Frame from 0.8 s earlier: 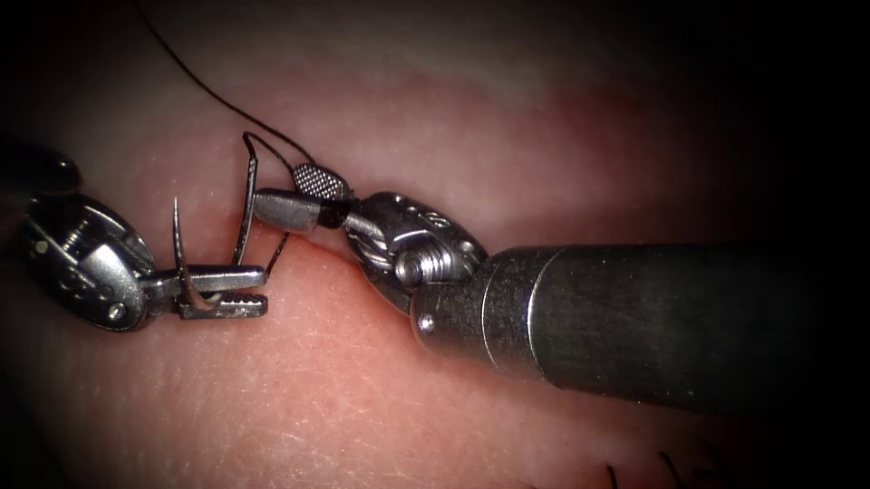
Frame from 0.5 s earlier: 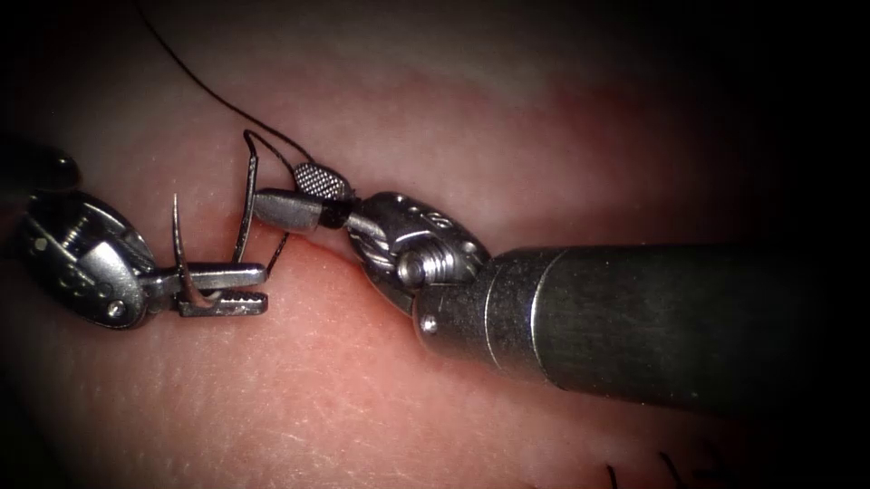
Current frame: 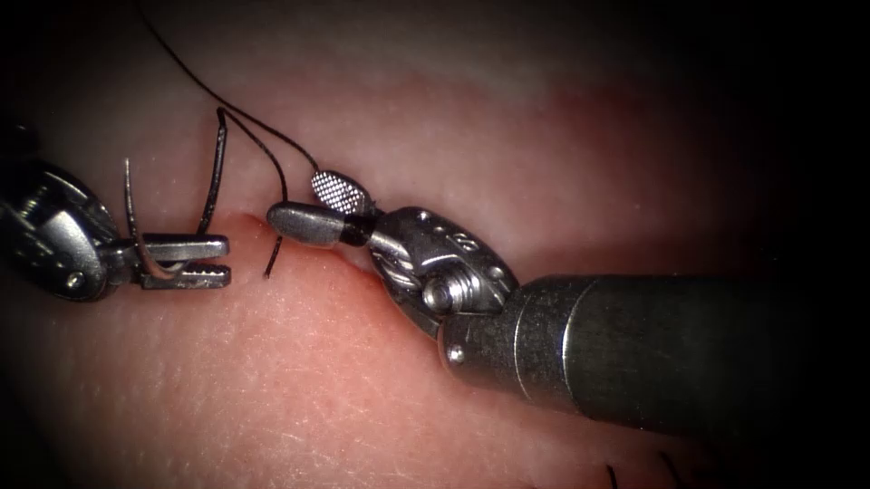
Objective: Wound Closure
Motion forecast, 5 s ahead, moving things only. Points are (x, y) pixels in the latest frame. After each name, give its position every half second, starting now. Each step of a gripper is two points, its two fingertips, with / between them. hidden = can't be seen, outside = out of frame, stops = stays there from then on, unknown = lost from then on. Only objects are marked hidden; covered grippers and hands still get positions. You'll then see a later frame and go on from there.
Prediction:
curved suture needle: (175, 212) (135, 198) (126, 201) (106, 216) (48, 233) hidden hidden hidden hidden hidden hidden
black suture thread: (253, 143) (247, 141) (245, 143) (232, 178) (200, 217) (181, 220) (177, 206) (179, 200) (181, 199) (188, 181) (190, 206)
left gripper: (227, 246)/(230, 276) (193, 236)/(194, 269) (187, 239)/(191, 273) (173, 255)/(176, 289) (97, 272)/(100, 309) outside outside outside outside outside outside
right gripper: (268, 215)/(314, 178) (237, 291)/(276, 244) (237, 286)/(255, 268) (193, 339)/(200, 333) (104, 397)/(111, 390) (116, 380)/(129, 347) (199, 329)/(224, 253) (241, 305)/(245, 256) (256, 317)/(256, 256) (244, 294)/(244, 271) outside

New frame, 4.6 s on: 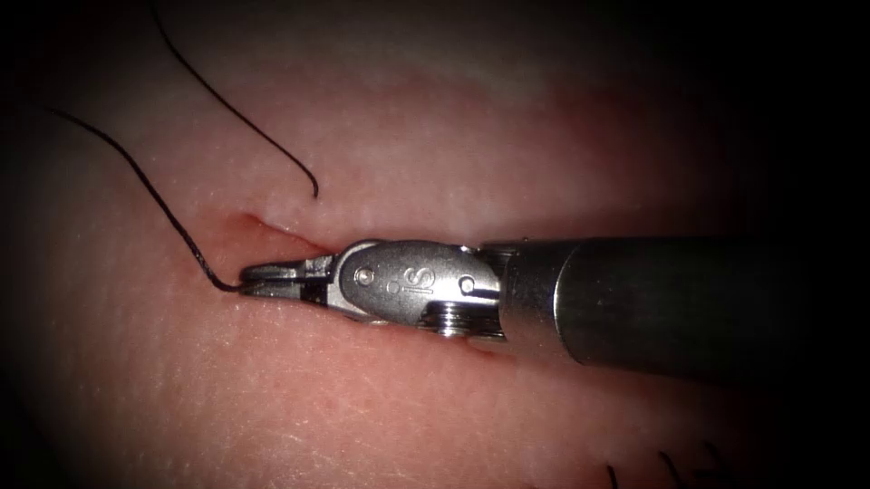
black suture thread: (190, 177) (190, 213) (190, 249) (190, 285) (204, 278) (238, 224) (192, 244) (167, 251) (162, 254) (159, 260) (156, 265)
right gripper: (241, 288)/(241, 276) outside outside outside (82, 439)/(83, 432) (198, 397)/(196, 314) (236, 419)/(233, 341) (264, 383)/(264, 291) (263, 350)/(265, 269) (248, 346)/(249, 298) (232, 341)/(232, 327)

